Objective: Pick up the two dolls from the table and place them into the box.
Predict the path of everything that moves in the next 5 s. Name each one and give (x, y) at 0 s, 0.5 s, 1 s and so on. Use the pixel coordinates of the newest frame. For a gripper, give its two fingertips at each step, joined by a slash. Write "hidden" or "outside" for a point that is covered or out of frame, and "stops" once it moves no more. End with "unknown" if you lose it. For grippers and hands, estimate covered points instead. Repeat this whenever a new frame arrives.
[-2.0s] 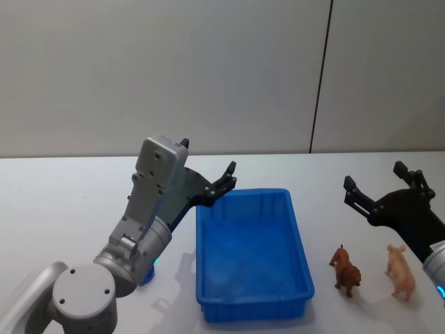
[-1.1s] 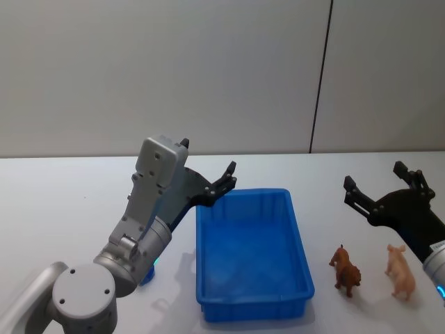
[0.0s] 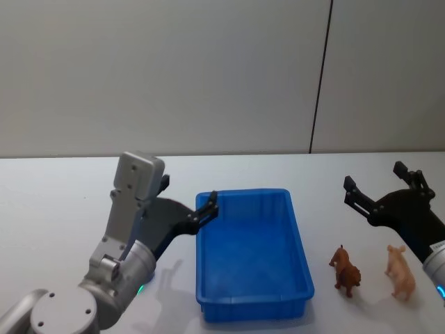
blue toy figure: (140, 270) (140, 270) (140, 270) (140, 270) (138, 271) (133, 271) (132, 261) (139, 224) (158, 191) (189, 187) (224, 210)
robot's left gripper: (167, 177)/(212, 193) (142, 217)/(187, 227) (118, 255)/(161, 261) (114, 266)/(153, 271) (118, 265)/(150, 270) (124, 267)/(145, 270) (125, 261)/(143, 263) (129, 222)/(144, 225) (154, 179)/(165, 182) (188, 172)/(195, 176) (225, 200)/(231, 205)

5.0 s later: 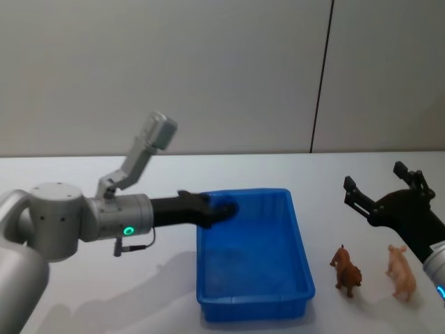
blue toy figure: (224, 210) (248, 250) (257, 266) stops
robot's left gripper: (225, 200)/(231, 205) (245, 226)/(259, 240) (239, 206)/(259, 226) (219, 173)/(243, 190) (185, 158)/(215, 171) (145, 152)/(181, 160) (101, 152)/(142, 153) (76, 155)/(119, 152) (69, 155)/(112, 152) stops
robot's right gripper: (348, 183)/(394, 168) (348, 183)/(394, 168) (348, 183)/(394, 168) (348, 183)/(394, 168) (351, 183)/(398, 168) (392, 208)/(441, 195) (414, 255)/outside (402, 268)/outside (384, 267)/(429, 263) (374, 267)/(418, 265) (374, 272)/(417, 269)

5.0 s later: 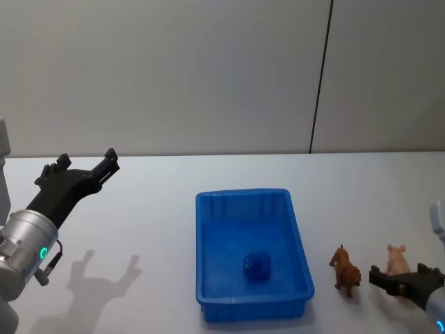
pink toy pig: (400, 273) (397, 272) (394, 265) (390, 233) (368, 202) (327, 182) (276, 205) (273, 255) stops
robot's right gripper: (374, 272)/(417, 269) (374, 275)/(410, 272) (383, 273)/(400, 271) (384, 243)/(400, 241) (361, 204)/(376, 201) (320, 187)/(334, 184) (271, 200)/(284, 196) (241, 213)/(268, 202) (266, 206)/(298, 195) (341, 242)/(377, 233) (365, 260)/(403, 246)

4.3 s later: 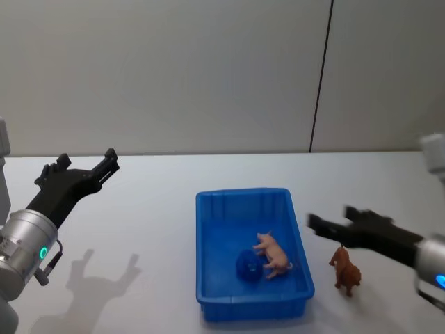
brown toy lion: (346, 271) (346, 271) (346, 271) (346, 271) (346, 271) (346, 271) (346, 271) (340, 260) (325, 236) (310, 211) (294, 209)
robot's right gripper: (312, 223)/(347, 214) (364, 258)/(402, 247) (356, 267)/(394, 249) (349, 292)/(387, 275) (330, 284)/(367, 268) (323, 276)/(360, 261) (328, 276)/(361, 264) (337, 273)/(354, 267) (335, 263)/(351, 257) (315, 226)/(331, 220) (278, 193)/(293, 187)

